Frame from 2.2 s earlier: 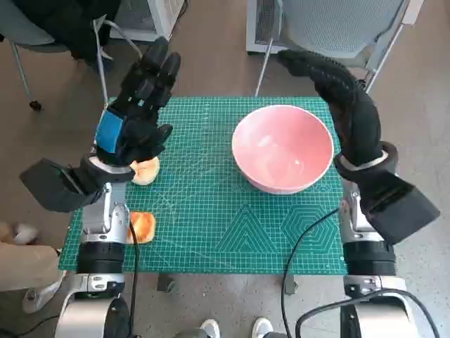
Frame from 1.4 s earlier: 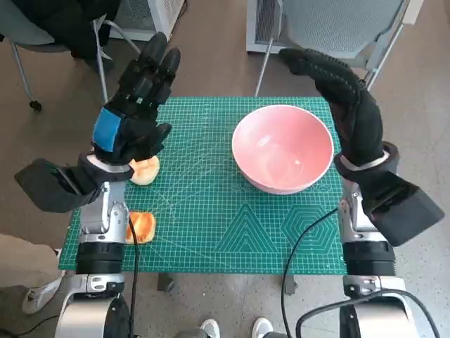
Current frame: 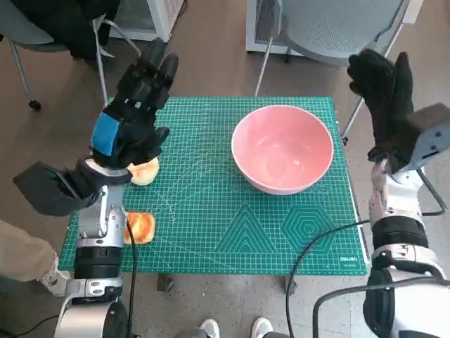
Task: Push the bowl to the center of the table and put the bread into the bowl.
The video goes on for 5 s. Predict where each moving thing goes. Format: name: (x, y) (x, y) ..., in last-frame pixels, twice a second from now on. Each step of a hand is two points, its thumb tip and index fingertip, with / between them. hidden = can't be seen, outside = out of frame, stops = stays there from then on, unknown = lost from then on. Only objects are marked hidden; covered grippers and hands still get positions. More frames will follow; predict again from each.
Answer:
pink bowl: (283, 149) (283, 149) (283, 149) (283, 149) (283, 149) (268, 151) (248, 152) (239, 153) (229, 155) (225, 156) (225, 156)
hand on the left: (167, 130)/(174, 56) (165, 130)/(172, 56) (165, 129)/(171, 56) (165, 129)/(171, 56) (165, 129)/(171, 57) (164, 127)/(169, 56) (163, 127)/(169, 56) (163, 127)/(167, 56) stops
hand on the right: (404, 54)/(364, 51) (396, 72)/(361, 74) (387, 82)/(354, 84) (378, 91)/(346, 94) (370, 100)/(339, 104) (356, 101)/(325, 105) (335, 104)/(305, 108) (323, 105)/(295, 110) (309, 108)/(282, 112) (308, 102)/(273, 102) (318, 87)/(264, 76)

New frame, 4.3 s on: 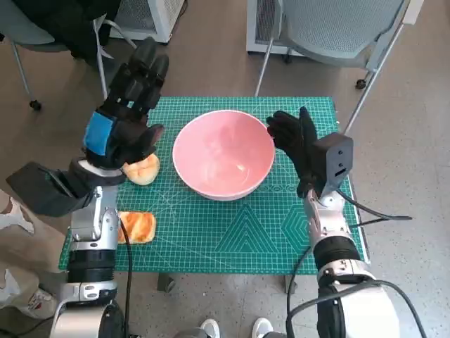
hand on the left: (161, 127)/(165, 56) (161, 128)/(165, 58) (162, 128)/(165, 59) (160, 129)/(165, 58) (154, 131)/(162, 51) (142, 144)/(151, 53) (117, 207)/(123, 101) (105, 250)/(118, 144) (126, 255)/(146, 172) (133, 256)/(157, 180) (131, 251)/(155, 178)
hand on the right: (304, 108)/(276, 113) (314, 93)/(268, 86) (324, 78)/(259, 60) (330, 85)/(249, 56) (336, 99)/(249, 64) (340, 98)/(254, 66) (352, 99)/(260, 62) (352, 102)/(261, 64) (352, 102)/(264, 67) (355, 100)/(266, 66) (361, 99)/(269, 67)

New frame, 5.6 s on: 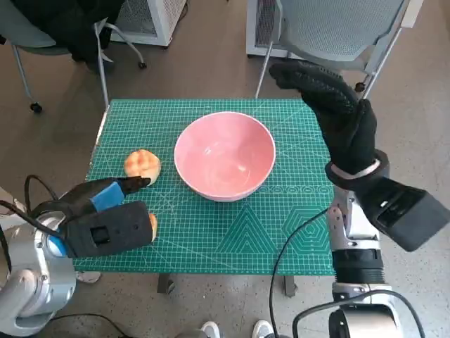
long bread loaf: (125, 227) (125, 227) hidden hidden hidden hidden (127, 220) (125, 221) (124, 214) (123, 204) (125, 182)
hand on the left: (128, 246)/(150, 181) (129, 249)/(148, 186) (134, 250)/(151, 196) (139, 252)/(153, 204) (140, 252)/(154, 205) (143, 244)/(155, 199) (142, 240)/(154, 202) (139, 240)/(153, 208) (138, 233)/(154, 201) (137, 225)/(155, 191) (140, 204)/(161, 165)
hand on the right: (366, 101)/(271, 69) (365, 101)/(270, 69) (366, 99)/(271, 69) (366, 98)/(270, 68) (369, 97)/(272, 69) (370, 97)/(273, 68) (373, 97)/(276, 69) (374, 97)/(276, 68) (373, 98)/(276, 69) stops

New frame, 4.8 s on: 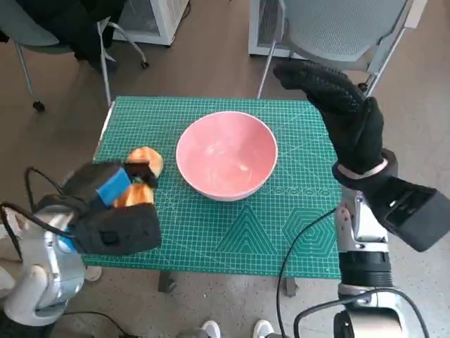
long bread loaf: (122, 199) (129, 156) (157, 138) (191, 126) (206, 123) (214, 133) (221, 148) (225, 159) (230, 174) stops
hand on the left: (137, 220)/(155, 184) (144, 181)/(169, 135) (173, 162)/(197, 119) (206, 149)/(229, 111) (219, 144)/(242, 112) (224, 145)/(247, 107) (227, 148)/(250, 97) (202, 152)/(229, 87) (144, 158)/(179, 73) (131, 172)/(157, 88) (129, 182)/(148, 102)
hand on the right: (372, 99)/(276, 70) (368, 99)/(273, 71) (371, 99)/(275, 71) (374, 99)/(279, 70) (379, 100)/(284, 70) (380, 100)/(286, 70) (378, 100)/(285, 70) (378, 101)/(285, 71) (378, 102)/(285, 71) (375, 102)/(281, 72) (373, 101)/(278, 73)

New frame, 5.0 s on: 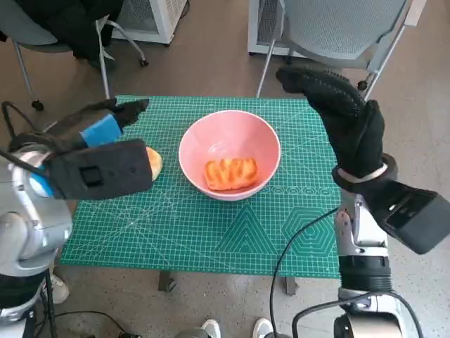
hand on the left: (129, 182)/(148, 102) (134, 182)/(152, 120) (136, 184)/(145, 131) (141, 180)/(146, 127) (141, 181)/(146, 130) (140, 183)/(146, 133) (141, 185)/(148, 137) (143, 188)/(152, 140) (146, 189)/(154, 142) (146, 181)/(153, 138) (146, 177)/(153, 142)
hand on the right: (373, 101)/(278, 73) (376, 101)/(281, 73) (378, 104)/(282, 75) (385, 104)/(290, 75) (387, 105)/(292, 76) (388, 106)/(294, 77) (388, 106)/(296, 77) (394, 108)/(301, 77) (399, 109)/(306, 77) (399, 109)/(307, 76) (395, 110)/(304, 77)

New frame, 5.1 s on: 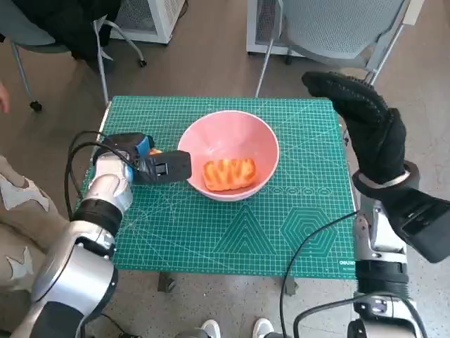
hand on the left: (146, 176)/(153, 143) (143, 170)/(147, 144) (141, 160)/(144, 132) (142, 150)/(145, 120) (139, 166)/(148, 125) (143, 186)/(153, 138) (152, 193)/(157, 145) (156, 197)/(162, 150) (160, 195)/(164, 149) (155, 191)/(164, 149) (150, 189)/(160, 154)
hand on the right: (394, 110)/(304, 77) (390, 108)/(300, 77) (387, 106)/(296, 74) (383, 104)/(293, 73) (380, 101)/(289, 72) (379, 101)/(287, 73) (380, 101)/(289, 72) (380, 102)/(290, 73) (382, 104)/(292, 73) stops

